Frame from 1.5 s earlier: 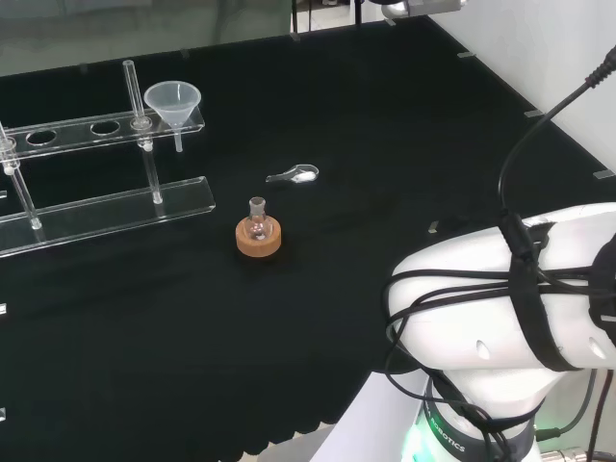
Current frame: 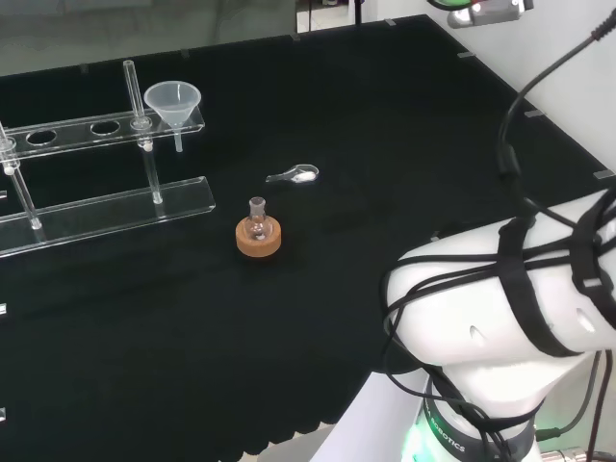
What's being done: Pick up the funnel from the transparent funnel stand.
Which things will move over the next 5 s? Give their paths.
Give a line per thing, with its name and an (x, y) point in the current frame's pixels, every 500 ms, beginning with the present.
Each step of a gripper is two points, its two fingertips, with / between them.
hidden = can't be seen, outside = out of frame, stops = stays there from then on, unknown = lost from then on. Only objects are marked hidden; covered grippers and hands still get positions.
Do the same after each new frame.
robot gripper: outside outside (185, 30)/(202, 0) (172, 42)/(188, 6) (156, 58)/(170, 14) (141, 74)/(152, 21) (142, 90)/(151, 35) (143, 105)/(151, 49) (146, 117)/(153, 61) (151, 125)/(156, 70) (152, 128)/(155, 73)

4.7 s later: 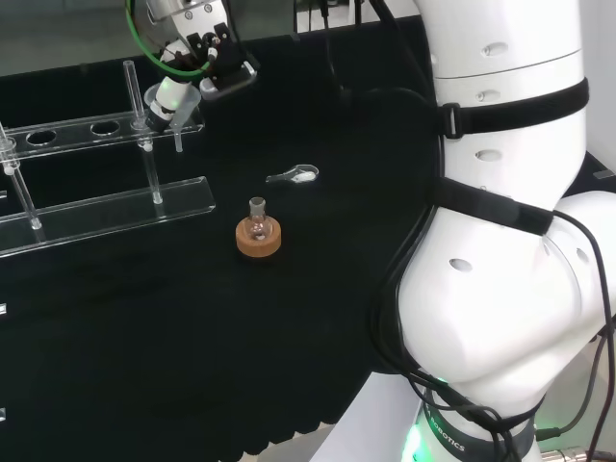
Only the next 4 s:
translucent plastic funnel: (173, 106) (173, 106) (173, 106) (173, 106) (173, 106) (173, 104) (171, 94) (167, 75) (163, 61)
robot gripper: (154, 127)/(157, 72) (151, 129)/(154, 74) (152, 128)/(153, 74) (153, 127)/(154, 76) (158, 127)/(158, 85) (162, 126)/(162, 92) (161, 116)/(159, 82) (156, 95)/(154, 62) (151, 79)/(149, 46)

